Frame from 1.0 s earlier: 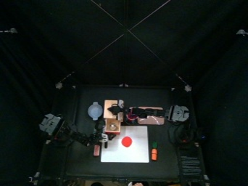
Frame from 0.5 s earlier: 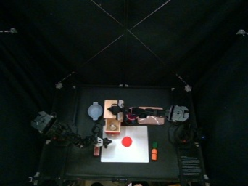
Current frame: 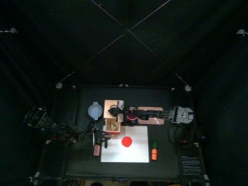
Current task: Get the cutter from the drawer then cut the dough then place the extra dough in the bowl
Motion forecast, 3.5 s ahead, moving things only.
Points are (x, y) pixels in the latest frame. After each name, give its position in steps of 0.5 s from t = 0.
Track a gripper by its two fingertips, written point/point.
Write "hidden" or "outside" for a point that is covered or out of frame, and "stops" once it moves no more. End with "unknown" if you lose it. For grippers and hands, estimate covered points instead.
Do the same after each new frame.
left gripper: (111, 135)/(110, 139) (104, 125)/(103, 133) (101, 123)/(101, 129) (102, 122)/(102, 127) stops
right gripper: (108, 111)/(108, 110) (112, 123)/(112, 122) (112, 126)/(112, 122) (111, 126)/(111, 123) (112, 127)/(112, 123) (112, 127)/(112, 124) (112, 127)/(112, 125) (112, 123)/(112, 122)

